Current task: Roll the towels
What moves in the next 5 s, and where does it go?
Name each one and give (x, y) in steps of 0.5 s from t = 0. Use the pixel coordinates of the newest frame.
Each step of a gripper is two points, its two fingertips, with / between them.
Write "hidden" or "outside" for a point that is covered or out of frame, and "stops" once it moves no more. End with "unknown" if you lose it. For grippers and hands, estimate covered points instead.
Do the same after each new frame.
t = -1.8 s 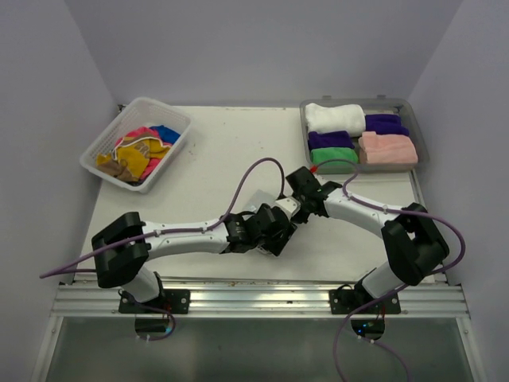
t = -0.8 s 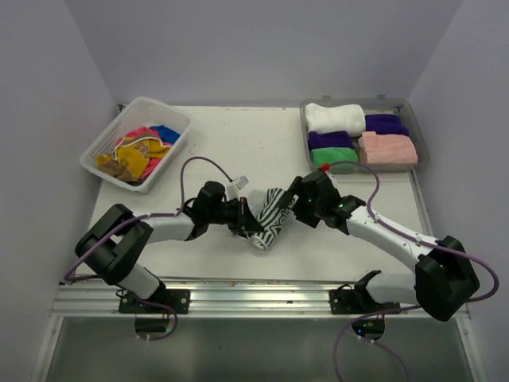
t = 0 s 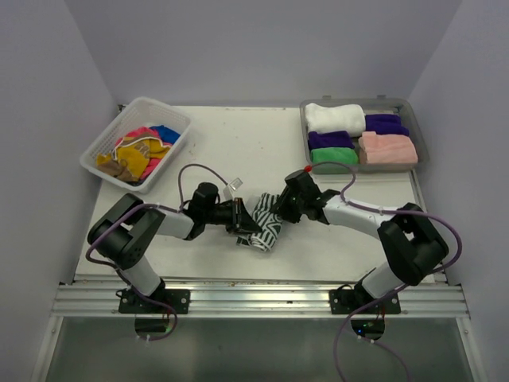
robot's left gripper: (260, 231)/(262, 231) (245, 211)/(261, 214) (260, 224)/(280, 236) (266, 229)/(272, 233) (263, 226)/(263, 226) (261, 226)/(261, 226) (260, 226)/(261, 226) (259, 226)/(260, 226) (259, 228)/(259, 228) (251, 229)/(262, 228) (228, 208)/(245, 210)
robot's right gripper: (272, 211)/(278, 216) (274, 212)/(277, 214) (275, 212)/(278, 214) (277, 212)/(281, 215) (275, 207)/(291, 220) (274, 205)/(292, 217) (267, 209)/(284, 221) (262, 208)/(280, 220) (256, 213)/(276, 223) (261, 217)/(269, 221) (263, 217)/(271, 221)

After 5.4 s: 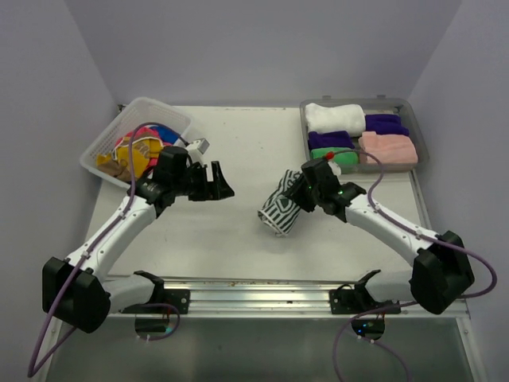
green and white striped towel: (284, 202) (331, 147) (357, 112) (369, 96) (374, 95) (374, 103) (378, 107) (383, 109) (385, 113) stops
robot's left gripper: (215, 194)/(233, 193) (209, 186)/(228, 184) (209, 185)/(228, 182) (211, 187)/(229, 184) (211, 188)/(229, 186) (211, 193)/(229, 190) stops
robot's right gripper: (286, 194)/(293, 200) (333, 139)/(338, 147) (361, 106)/(364, 115) (377, 90)/(377, 99) (385, 81)/(385, 91) (379, 103)/(380, 112) (386, 101)/(386, 109) (387, 109)/(387, 118) (387, 112)/(387, 121) (387, 111)/(389, 133) (386, 118)/(389, 143)

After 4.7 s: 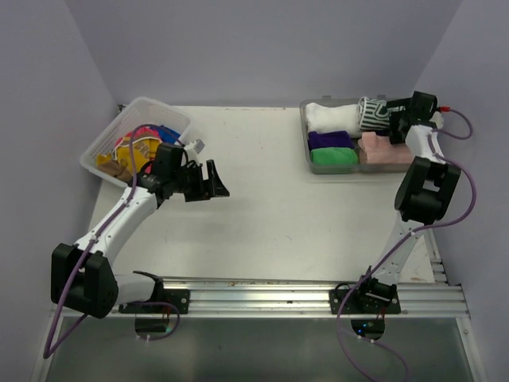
yellow and brown bear towel: (132, 157) (132, 157) (133, 157) (133, 157) (138, 152) (164, 122) (202, 133) (260, 215) stops
robot's left gripper: (211, 197)/(228, 194) (210, 194)/(227, 192) (197, 170)/(218, 167) (135, 144)/(157, 134) (145, 151)/(145, 151) (135, 119)/(135, 119) (189, 94)/(189, 94) (241, 207)/(252, 206) (227, 197)/(250, 198) (250, 187)/(263, 187) (253, 182)/(253, 182)
robot's right gripper: (387, 109)/(390, 133) (387, 119)/(391, 144) (360, 131)/(379, 150) (317, 182)/(343, 190) (320, 186)/(346, 195) (323, 188)/(350, 197) (335, 181)/(362, 195) (335, 191)/(362, 204) (296, 213)/(322, 218) (257, 239)/(282, 235) (264, 229)/(264, 229)

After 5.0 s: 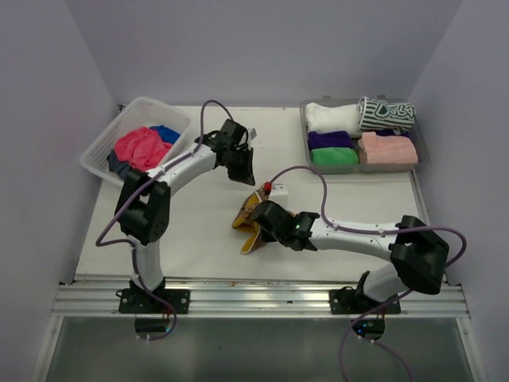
yellow and brown bear towel: (262, 218) (263, 219) (264, 220) (270, 207) (271, 206) (274, 202) (277, 194) (268, 175) (266, 196) stops
robot's left gripper: (254, 184)/(254, 184) (248, 181)/(266, 180) (269, 194)/(269, 194) (249, 154)/(249, 154) (240, 174)/(255, 172) (242, 188)/(258, 185) (246, 157)/(246, 157) (208, 163)/(221, 160) (193, 201)/(210, 195) (205, 212)/(221, 208) (214, 204)/(214, 204)
robot's right gripper: (264, 230)/(264, 230) (276, 234)/(276, 234) (284, 234)/(284, 234) (298, 203)/(298, 203) (297, 196)/(297, 196) (300, 202)/(300, 202) (321, 185)/(321, 185) (323, 175)/(324, 175) (314, 215)/(333, 217) (312, 217)/(331, 221) (313, 222)/(333, 226)

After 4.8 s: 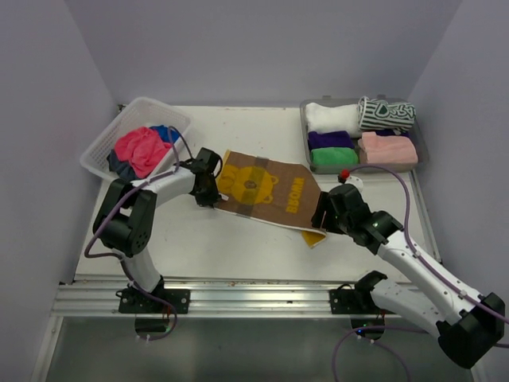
yellow and brown bear towel: (270, 194) (265, 194) (261, 193) (263, 186) (275, 151) (264, 177) (254, 201) (254, 201) (255, 201) (260, 200) (265, 199)
robot's left gripper: (214, 206)/(215, 206) (210, 180)/(210, 180) (213, 180)/(213, 180) (214, 172)/(214, 172) (208, 118)/(208, 118) (194, 205)/(194, 205) (192, 204)/(192, 204) (192, 204)/(192, 204) (192, 203)/(192, 203) (190, 187)/(190, 187) (180, 157)/(180, 157)
robot's right gripper: (313, 219)/(332, 223) (311, 237)/(331, 242) (295, 240)/(314, 242) (313, 230)/(313, 230) (346, 165)/(346, 165) (332, 228)/(348, 233) (312, 234)/(325, 242) (311, 234)/(320, 241) (310, 226)/(319, 234) (326, 212)/(326, 212) (356, 181)/(357, 182)

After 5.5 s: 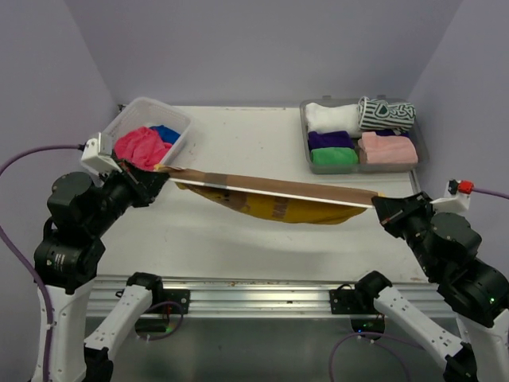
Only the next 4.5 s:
yellow and brown bear towel: (270, 198) (266, 210) (265, 211) (265, 211) (263, 216) (262, 218) (261, 220) stops
robot's left gripper: (166, 172)/(166, 172) (184, 187)/(184, 187) (198, 181)/(198, 181) (194, 193)/(194, 193) (192, 220)/(192, 220) (192, 219)/(192, 219) (193, 233)/(193, 233) (192, 212)/(192, 212) (193, 238)/(193, 238) (194, 237)/(194, 237)
robot's right gripper: (376, 196)/(376, 196) (355, 204)/(356, 204) (339, 186)/(339, 186) (337, 204)/(337, 204) (335, 225)/(335, 225) (335, 224)/(335, 224) (336, 229)/(336, 229) (337, 219)/(337, 219) (337, 230)/(338, 230) (338, 230)/(338, 230)

